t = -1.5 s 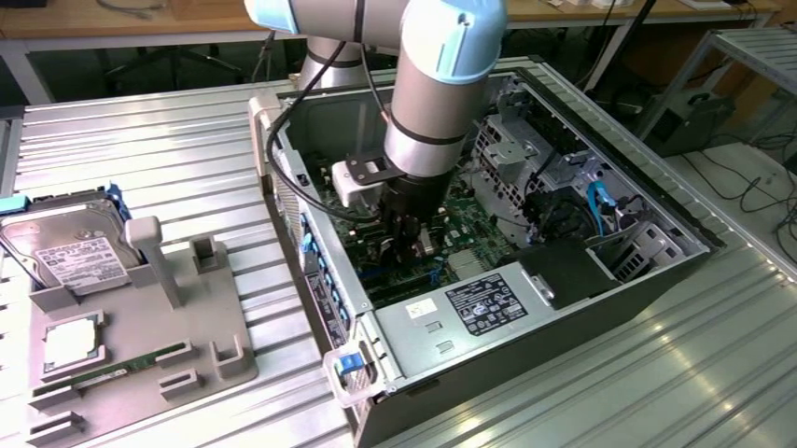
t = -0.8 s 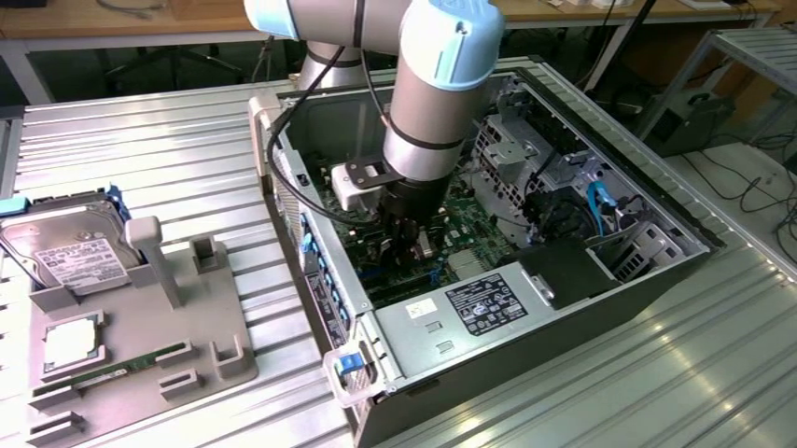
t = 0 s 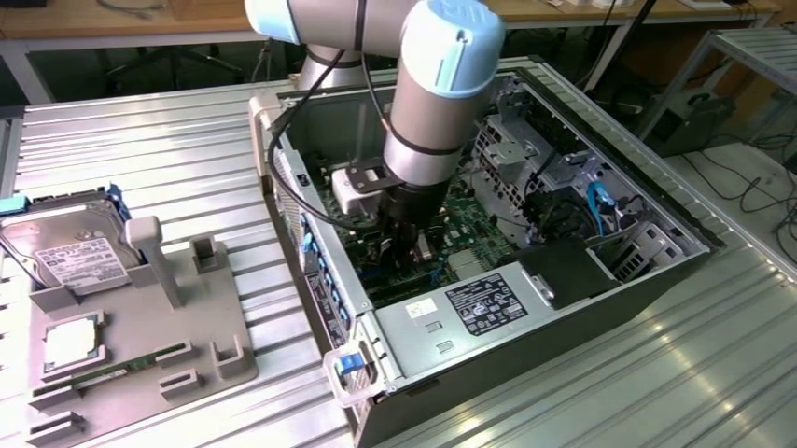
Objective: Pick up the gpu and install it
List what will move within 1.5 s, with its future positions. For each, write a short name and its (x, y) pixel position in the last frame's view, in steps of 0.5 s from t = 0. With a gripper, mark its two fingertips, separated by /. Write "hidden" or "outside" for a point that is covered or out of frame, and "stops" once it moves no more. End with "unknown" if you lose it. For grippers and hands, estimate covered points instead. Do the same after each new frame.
gripper: (389, 253)/(396, 268) (391, 243)/(399, 258) (395, 230)/(403, 246) (398, 221)/(406, 237)

